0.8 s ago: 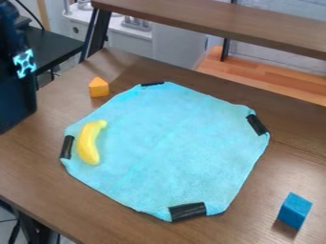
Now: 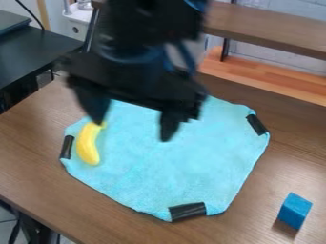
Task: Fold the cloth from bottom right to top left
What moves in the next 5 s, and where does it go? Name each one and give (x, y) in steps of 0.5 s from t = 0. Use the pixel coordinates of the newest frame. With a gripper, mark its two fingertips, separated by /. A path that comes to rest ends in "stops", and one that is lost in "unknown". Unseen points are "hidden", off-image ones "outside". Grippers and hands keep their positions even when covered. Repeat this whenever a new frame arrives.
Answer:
light blue cloth with taped corners: (166, 149) (166, 149) (166, 149) (166, 149) (166, 149) (165, 149) (165, 148) (160, 150) (151, 154) (143, 158) (134, 154)
black robot gripper: (98, 124)/(165, 141) (188, 107)/(239, 110) (222, 110)/(264, 111) (249, 115)/(283, 113) (243, 130)/(274, 128) (241, 133)/(260, 132) (244, 132)/(255, 130) (224, 127)/(232, 125) (188, 120)/(197, 118) (152, 112)/(162, 111) (109, 100)/(120, 101)

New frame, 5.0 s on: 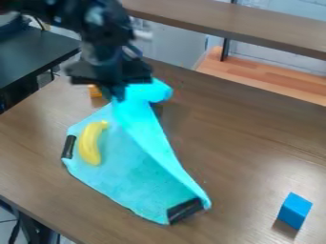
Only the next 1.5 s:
light blue cloth with taped corners: (134, 154) (125, 155) (110, 159) (104, 164)
black robot gripper: (109, 100)/(120, 101) (78, 111)/(89, 111) (56, 117)/(68, 115) (36, 113)/(67, 104)

